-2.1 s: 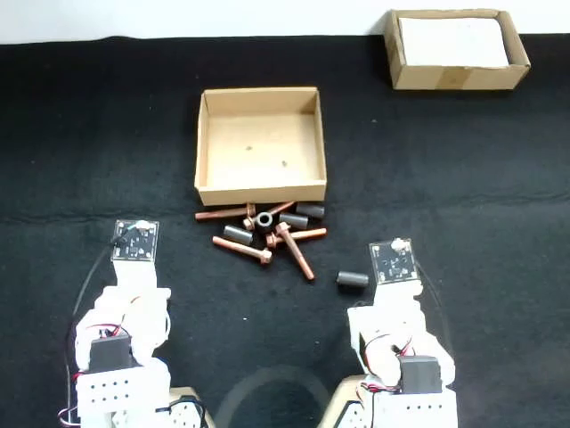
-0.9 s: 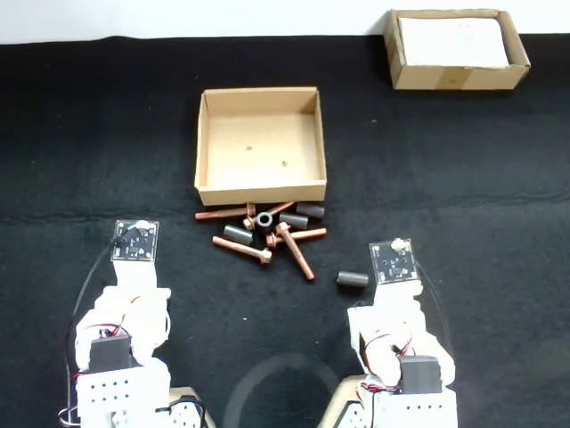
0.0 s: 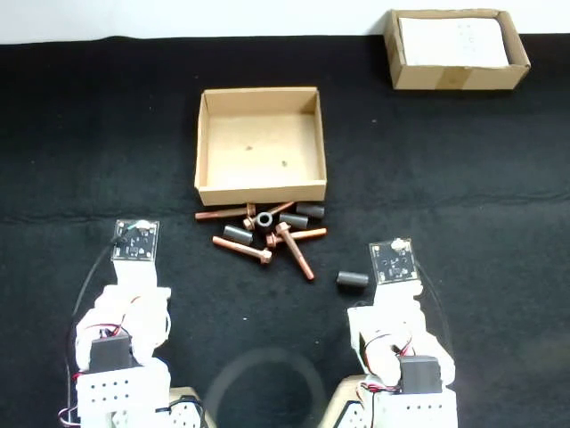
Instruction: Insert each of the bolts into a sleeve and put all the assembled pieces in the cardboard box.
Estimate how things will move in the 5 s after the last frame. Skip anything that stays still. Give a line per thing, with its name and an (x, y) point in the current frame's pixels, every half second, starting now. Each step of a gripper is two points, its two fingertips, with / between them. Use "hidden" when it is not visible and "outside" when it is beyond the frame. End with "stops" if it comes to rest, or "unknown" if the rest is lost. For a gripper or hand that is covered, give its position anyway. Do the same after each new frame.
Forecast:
left gripper: (139, 268)/(147, 268) (118, 202)/(130, 200) (121, 181)/(151, 175) (134, 233)/(164, 226) (128, 249)/(161, 247) (118, 230)/(150, 224) (101, 219)/(131, 211) (116, 227)/(142, 217) (137, 232)/(159, 221) (145, 233)/(163, 220) (145, 231)/(162, 217)
right gripper: (379, 300)/(387, 300) (379, 300)/(387, 300) (379, 300)/(387, 300) (377, 300)/(386, 299) (365, 302)/(377, 298) (348, 302)/(372, 294) (360, 285)/(389, 281) (367, 273)/(393, 265) (347, 281)/(364, 259) (320, 283)/(330, 256) (331, 288)/(339, 260)

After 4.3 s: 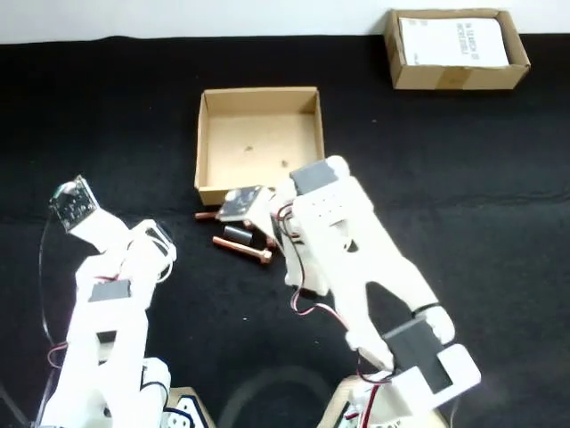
left gripper: (145, 235)/(163, 221) (145, 232)/(163, 218) (144, 229)/(162, 215) (144, 228)/(162, 214) (145, 230)/(163, 217) (147, 234)/(165, 221) (147, 234)/(165, 221) (147, 234)/(165, 221) (149, 234)/(168, 221) (157, 229)/(178, 216) (194, 227)/(219, 218)
right gripper: (315, 281)/(326, 254) (327, 286)/(335, 259) (338, 291)/(345, 263) (346, 291)/(350, 265) (350, 281)/(353, 256) (350, 282)/(353, 258) (349, 289)/(351, 269) (349, 281)/(352, 264) (366, 233)/(372, 217) (398, 201)/(410, 190) (432, 232)/(450, 229)

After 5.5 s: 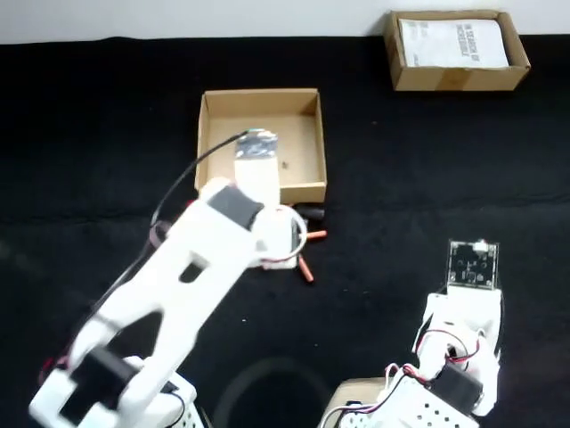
black cylindrical sleeve: hidden hidden hidden hidden hidden (419, 223) (354, 264) (349, 255) stops
copper flange bolt: (295, 251) (295, 251) (297, 252) (291, 255) (322, 230) (332, 203) (283, 190) (321, 203) (347, 201) (354, 205) (353, 207)
left gripper: (265, 243)/(292, 243) (279, 251)/(303, 252) (285, 251)/(304, 252) (284, 251)/(297, 251) (316, 221)/(329, 223) (327, 209)/(343, 215) (277, 190)/(295, 195) (314, 201)/(334, 208) (343, 196)/(362, 205) (348, 202)/(368, 210) (346, 204)/(365, 213)
right gripper: (447, 300)/(464, 301) (444, 300)/(461, 301) (442, 300)/(459, 301) (442, 300)/(459, 301) (444, 287)/(460, 288) (405, 214)/(432, 221) (339, 259)/(365, 260) (335, 251)/(361, 251) stops

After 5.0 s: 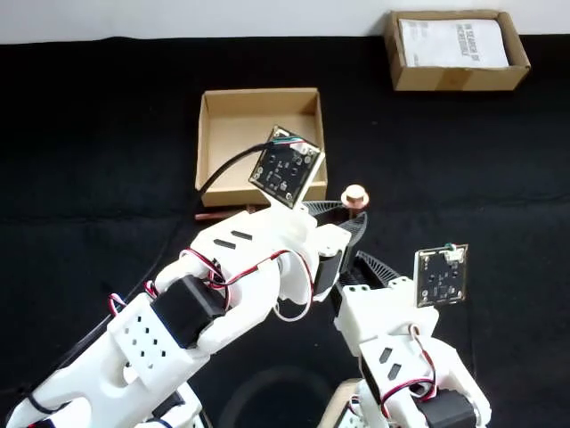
black cylindrical sleeve: (349, 255) (349, 256) (348, 258) (351, 246) (354, 234) hidden hidden hidden hidden hidden hidden
copper flange bolt: (353, 207) (353, 220) (349, 243) (351, 242) (340, 210) (301, 160) hidden hidden hidden hidden hidden
left gripper: (346, 204)/(365, 213) (345, 218)/(363, 228) (326, 223)/(361, 249) (265, 241)/(294, 261) (199, 244)/(208, 246) (138, 204)/(145, 204) (128, 210)/(134, 210) (130, 227)/(137, 228) stops
right gripper: (335, 251)/(361, 251) (335, 252)/(361, 251) (334, 255)/(360, 253) (336, 241)/(364, 241) (327, 211)/(352, 209) (295, 169)/(311, 158) (285, 166)/(294, 152) (280, 173)/(283, 156) (281, 174)/(289, 144) (269, 171)/(290, 147) (295, 209)/(314, 188)

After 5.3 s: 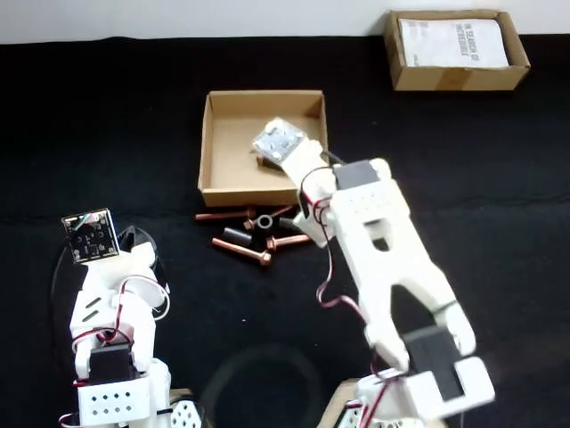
black cylindrical sleeve: (277, 163) (275, 160) (272, 164) (271, 183) stops
copper flange bolt: (285, 164) (283, 161) (279, 165) (279, 182) (279, 185) (279, 185) (279, 185) (279, 185) (279, 185) (279, 185) hidden
left gripper: (130, 227)/(137, 228) (130, 227)/(137, 228) (130, 227)/(137, 228) (125, 228)/(132, 228) (125, 228)/(132, 228) (125, 228)/(132, 228) (134, 231)/(141, 231) (181, 240)/(189, 241) (224, 230)/(233, 232) (266, 226)/(278, 227) (286, 236)/(304, 233)
right gripper: (310, 232)/(329, 212) (303, 226)/(322, 206) (300, 218)/(319, 201) (301, 223)/(320, 206) (300, 223)/(314, 207) (304, 215)/(310, 199) (310, 193)/(318, 178) (335, 203)/(348, 190) (381, 236)/(397, 228) (426, 266)/(445, 263) (454, 279)/(472, 280)

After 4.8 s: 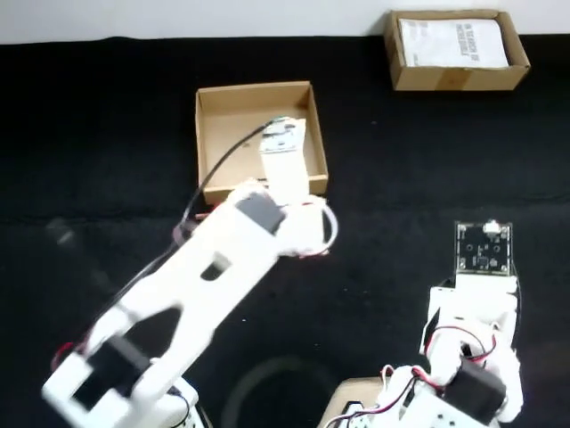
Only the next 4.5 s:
black cylindrical sleeve: hidden hidden hidden hidden hidden hidden hidden hidden (391, 292) (380, 296)
copper flange bolt: hidden (297, 243) (297, 243) (295, 244) (294, 245) (292, 247) (290, 249) (292, 239) (296, 207) (283, 212)
left gripper: (290, 230)/(307, 230) (279, 245)/(300, 236) (278, 245)/(300, 235) (278, 244)/(299, 235) (279, 244)/(298, 235) (279, 244)/(297, 235) (281, 243)/(293, 237) (284, 231)/(297, 228) (290, 201)/(303, 201) (276, 212)/(291, 215)
right gripper: (454, 280)/(472, 281) (453, 278)/(472, 279) (453, 278)/(472, 279) (450, 278)/(469, 279) (445, 279)/(463, 278) (439, 279)/(458, 278) (437, 279)/(456, 277) (424, 286)/(444, 283) (379, 301)/(402, 297) (365, 301)/(392, 300)

